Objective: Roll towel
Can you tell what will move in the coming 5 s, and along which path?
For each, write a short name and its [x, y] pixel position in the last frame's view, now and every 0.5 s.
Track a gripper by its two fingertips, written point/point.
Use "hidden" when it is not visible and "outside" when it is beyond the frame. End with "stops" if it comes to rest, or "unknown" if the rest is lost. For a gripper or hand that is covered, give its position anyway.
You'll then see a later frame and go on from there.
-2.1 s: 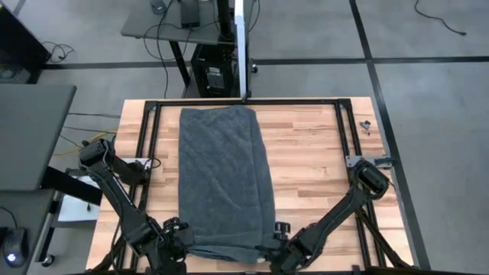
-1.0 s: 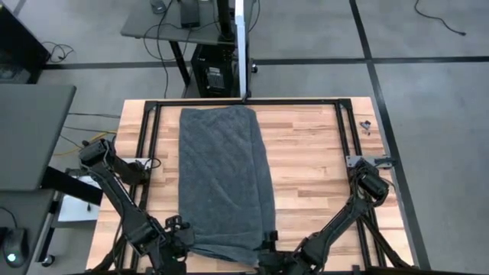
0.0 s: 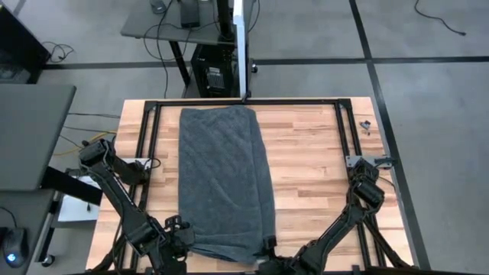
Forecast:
robot's left gripper: [189, 250]/[189, 251] [189, 250]/[189, 251] [188, 251]/[188, 251] [184, 257]/[184, 261] [182, 256]/[181, 265] [181, 252]/[181, 262] [180, 250]/[179, 260] [182, 251]/[182, 260] [193, 269]/outside [196, 257]/[197, 266] [195, 252]/[195, 253]
robot's right gripper: [254, 270]/[252, 255] [248, 263]/[247, 249] [257, 260]/[257, 260] [265, 257]/[265, 257] [257, 261]/[257, 259] [256, 267]/[253, 254] [253, 264]/[249, 253] [251, 244]/[250, 243] [249, 249]/[249, 248] stops

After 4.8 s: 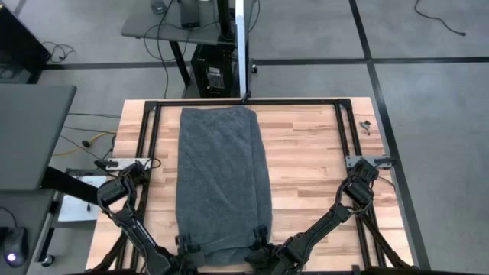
dark grey towel: [222, 189] [224, 189] [225, 186] [229, 190] [230, 190] [231, 194] [234, 200] [234, 198] stops
robot's left gripper: [196, 251]/[197, 257] [188, 265]/[188, 265] [186, 262]/[186, 262] [187, 265]/[187, 265] [185, 243]/[185, 243] [187, 269]/[187, 269] outside [200, 259]/[200, 259] [202, 249]/[202, 249] stops
robot's right gripper: [251, 251]/[251, 251] [261, 257]/[261, 257] [265, 255]/[265, 255] [277, 265]/[277, 265] [265, 229]/[265, 229] [274, 267]/[274, 267] [279, 273]/[279, 273] [278, 251]/[278, 251] [275, 240]/[275, 240] [275, 233]/[275, 232] [276, 233]/[277, 231]

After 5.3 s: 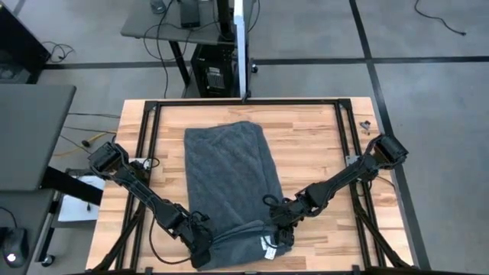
robot's left gripper: [203, 251]/[204, 253] [199, 239]/[202, 246] [194, 235]/[195, 243] [196, 235]/[196, 244] [193, 261]/[191, 271] [200, 263]/[201, 273] [204, 254]/[205, 267] [206, 251]/[207, 263] [205, 248]/[206, 260] [205, 256]/[205, 258] [195, 265]/[195, 266]
robot's right gripper: [276, 235]/[276, 229] [275, 236]/[275, 225] [272, 232]/[272, 221] [272, 249]/[268, 236] [278, 260]/[275, 246] [274, 260]/[273, 246] [272, 270]/[270, 255] [270, 260]/[268, 247] [269, 253]/[268, 240] [268, 252]/[268, 251] [272, 261]/[272, 260]

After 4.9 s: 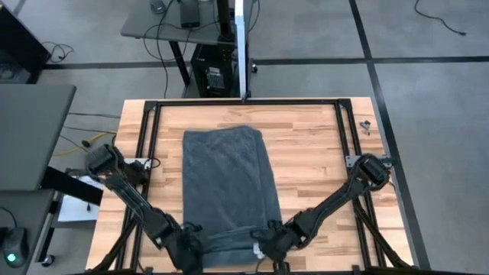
dark grey towel: [229, 198] [228, 195] [228, 190] [227, 189] stops
robot's left gripper: [196, 265]/[196, 266] [195, 251]/[195, 251] [197, 222]/[197, 222] [197, 219]/[198, 223] [189, 207]/[191, 213] [181, 211]/[184, 217] [183, 211]/[186, 217] [183, 210]/[186, 215] [185, 196]/[187, 201] [196, 193]/[198, 199] [193, 221]/[192, 232]
robot's right gripper: [272, 258]/[272, 257] [271, 249]/[271, 249] [265, 223]/[265, 222] [263, 217]/[263, 214] [258, 199]/[260, 193] [255, 204]/[257, 198] [235, 209]/[235, 204] [222, 214]/[222, 214] [227, 212]/[227, 212] [211, 199]/[212, 197] [248, 229]/[246, 214]

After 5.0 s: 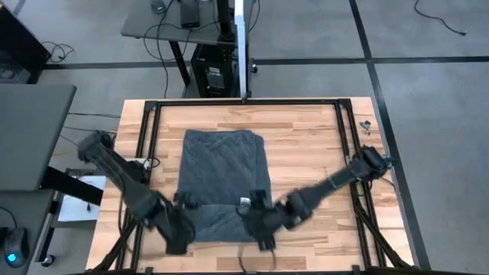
dark grey towel: [223, 188] [223, 188] [223, 188] [223, 188] [223, 188] [223, 188] [223, 188] [224, 188] [226, 194] [227, 211] [228, 204]
robot's left gripper: [193, 221]/[192, 232] [194, 239]/[194, 249] [198, 234]/[199, 248] [190, 241]/[190, 254] [194, 231]/[195, 242] [196, 229]/[198, 240] [197, 229]/[200, 239] [202, 225]/[205, 234] [201, 237]/[201, 237] [199, 261]/[199, 261] [200, 231]/[200, 231]
robot's right gripper: [248, 229]/[246, 214] [266, 254]/[266, 237] [261, 256]/[261, 238] [255, 252]/[254, 237] [260, 240]/[259, 226] [261, 248]/[259, 233] [255, 238]/[254, 224] [256, 238]/[255, 224] [260, 244]/[260, 243] [267, 270]/[267, 270] [263, 249]/[263, 249]

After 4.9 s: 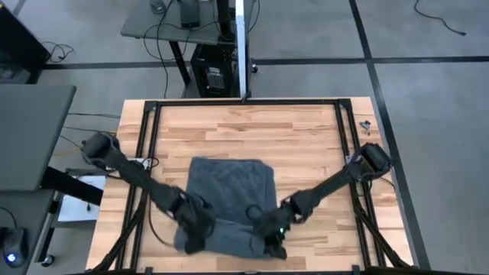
dark grey towel: [228, 208] [225, 190] [225, 181] [222, 169] stops
robot's left gripper: [201, 238]/[201, 238] [198, 210]/[198, 211] [201, 199]/[201, 200] [198, 174]/[200, 178] [191, 165]/[194, 169] [193, 161]/[194, 166] [188, 162]/[190, 167] [193, 161]/[195, 166] [193, 166]/[193, 174] [181, 179]/[180, 191] [186, 178]/[185, 190]
robot's right gripper: [266, 255]/[266, 255] [257, 219]/[257, 219] [255, 196]/[256, 195] [251, 172]/[254, 169] [238, 183]/[238, 180] [229, 186]/[228, 183] [228, 194]/[229, 190] [227, 197]/[228, 192] [229, 197]/[230, 187] [242, 201]/[245, 186] [238, 201]/[241, 187]

